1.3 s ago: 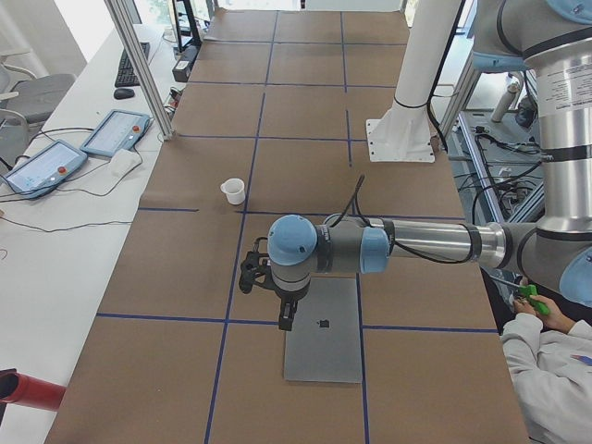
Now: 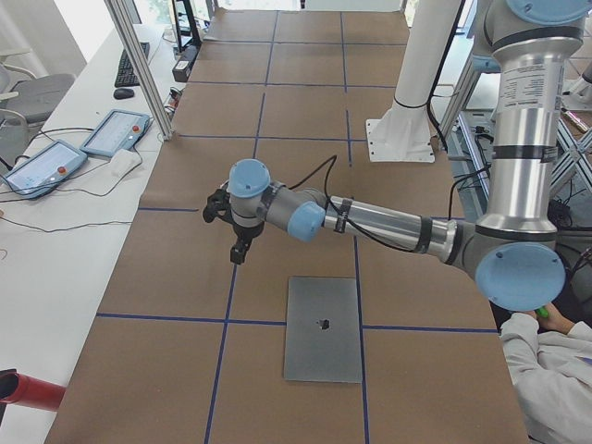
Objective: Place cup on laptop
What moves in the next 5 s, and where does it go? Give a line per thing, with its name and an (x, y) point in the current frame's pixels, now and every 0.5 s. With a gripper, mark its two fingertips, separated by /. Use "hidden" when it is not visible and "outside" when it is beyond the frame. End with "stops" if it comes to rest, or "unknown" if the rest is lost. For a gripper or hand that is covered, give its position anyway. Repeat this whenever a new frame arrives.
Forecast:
white cup: hidden hidden (234, 191) (234, 191) (234, 191) (234, 189) (235, 186) (266, 230) (301, 282) (309, 299) (314, 313)
black robot gripper: (237, 264)/(240, 258) (223, 216)/(226, 214) (214, 184)/(218, 185) (216, 187)/(219, 186) (218, 189)/(220, 188) (219, 189)/(221, 187) (219, 186)/(222, 184) (247, 233)/(250, 231) (280, 287)/(282, 285) (289, 307)/(291, 304) (296, 324)/(297, 320)

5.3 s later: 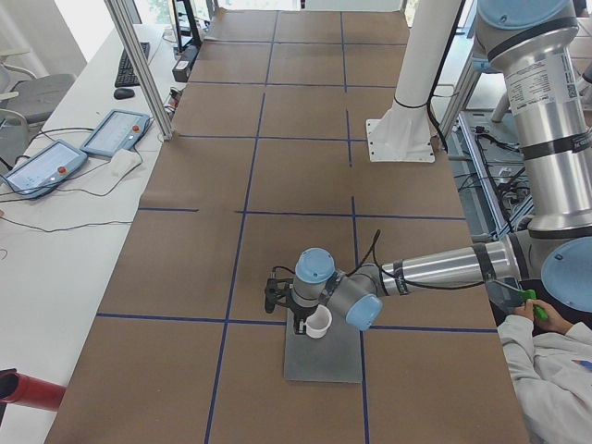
black robot gripper: (300, 334)/(301, 330) (299, 333)/(301, 328) (299, 331)/(301, 326) (298, 330)/(300, 324) (294, 331)/(295, 324) (289, 331)/(291, 324) (288, 330)/(290, 323) (293, 327)/(294, 320) (296, 324)/(298, 317) (294, 318)/(296, 312) (295, 317)/(297, 311)

